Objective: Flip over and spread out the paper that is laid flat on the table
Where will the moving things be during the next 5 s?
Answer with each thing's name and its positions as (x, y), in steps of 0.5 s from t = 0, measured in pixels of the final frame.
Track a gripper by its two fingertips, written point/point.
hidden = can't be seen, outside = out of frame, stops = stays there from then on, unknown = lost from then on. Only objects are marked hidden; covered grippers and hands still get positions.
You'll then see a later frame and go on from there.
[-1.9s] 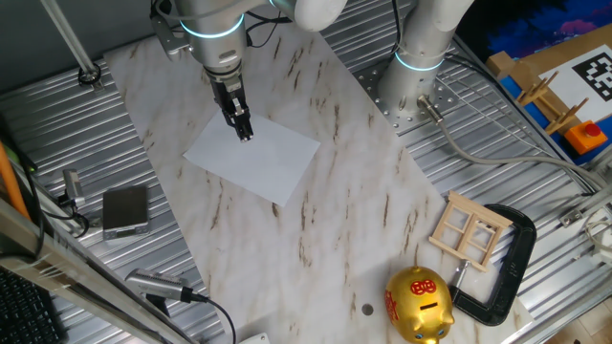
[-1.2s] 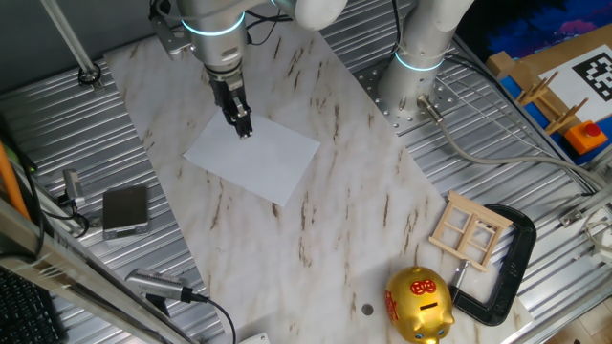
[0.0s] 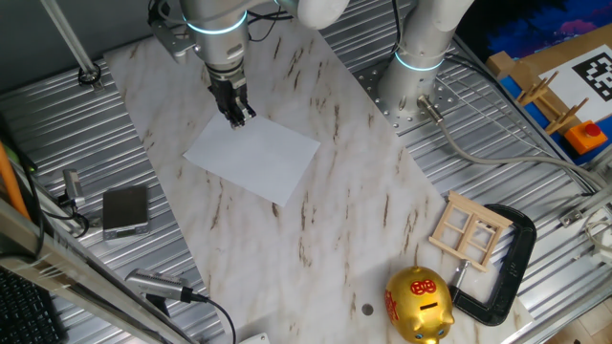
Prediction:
gripper: (237, 128)/(235, 126) (237, 128)/(235, 126) (237, 128)/(235, 126) (237, 128)/(235, 126) (236, 127)/(236, 127) (237, 126)/(237, 126) (234, 127)/(234, 127) (220, 130)/(220, 130) (206, 133)/(206, 133) (195, 135)/(195, 135) (196, 133)/(196, 133)

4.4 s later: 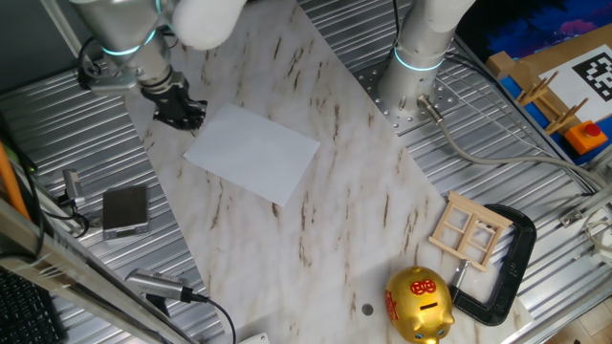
gripper: (197, 134)/(197, 134) (195, 133)/(195, 133) (194, 134)/(194, 134) (195, 135)/(195, 135) (189, 141)/(184, 142) (183, 146)/(176, 148) (179, 153)/(172, 155) (180, 155)/(173, 158) (183, 157)/(176, 160) (191, 156)/(184, 159) (192, 157)/(186, 159)

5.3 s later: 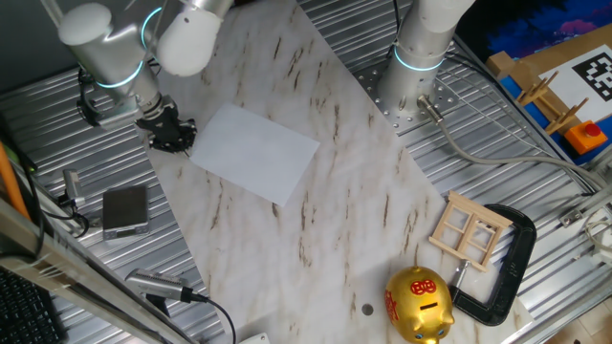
gripper: (189, 157)/(189, 157) (187, 146)/(187, 146) (190, 127)/(190, 127) (197, 112)/(197, 112) (196, 112)/(196, 112) (197, 113)/(197, 113) (207, 115)/(207, 115) (223, 110)/(223, 110) (229, 103)/(229, 103) stops

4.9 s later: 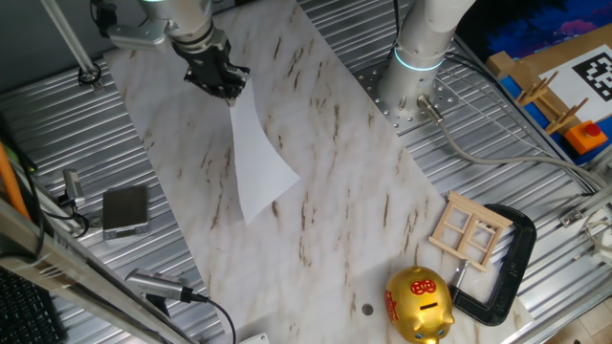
white paper sheet: (257, 161) (257, 161) (263, 148) (262, 143) (263, 143) (262, 144) (261, 144) (261, 127) (247, 114) (230, 103) (223, 104)
gripper: (231, 102)/(231, 102) (231, 101)/(231, 101) (248, 88)/(248, 88) (244, 86)/(244, 86) (249, 86)/(249, 86) (248, 86)/(248, 86) (248, 86)/(248, 86) (247, 75)/(247, 75) (234, 54)/(234, 54) (218, 51)/(218, 51) (209, 55)/(209, 55)

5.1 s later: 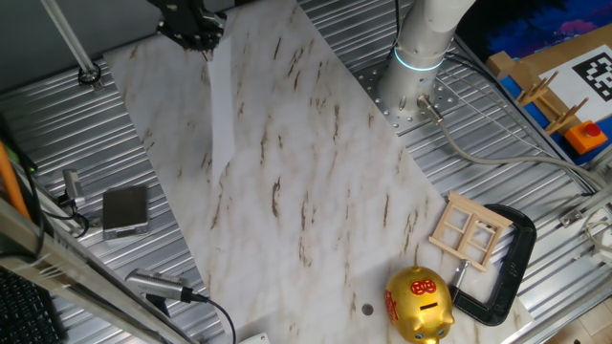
white paper sheet: (222, 105) (222, 105) (225, 120) (243, 108) (247, 113) (251, 111) (253, 120) (256, 139) (256, 146) stops
gripper: (208, 56)/(208, 56) (207, 57)/(207, 57) (215, 63)/(215, 63) (226, 66)/(226, 66) (232, 71)/(232, 71) (234, 75)/(234, 75) (235, 75)/(235, 75) (235, 75)/(235, 75) (241, 76)/(229, 74) (244, 76)/(226, 74) (236, 75)/(234, 75)

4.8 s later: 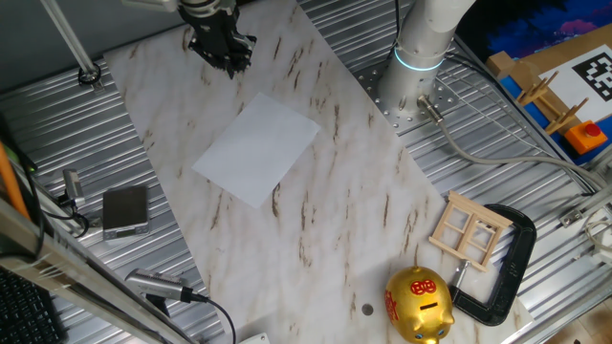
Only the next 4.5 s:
gripper: (241, 76)/(229, 74) (235, 75)/(235, 75) (236, 76)/(236, 76) (240, 76)/(240, 76) (227, 85)/(227, 85) (208, 98)/(208, 98) (203, 101)/(203, 101) (203, 101)/(203, 101) (190, 102)/(190, 102) (188, 106)/(188, 106)

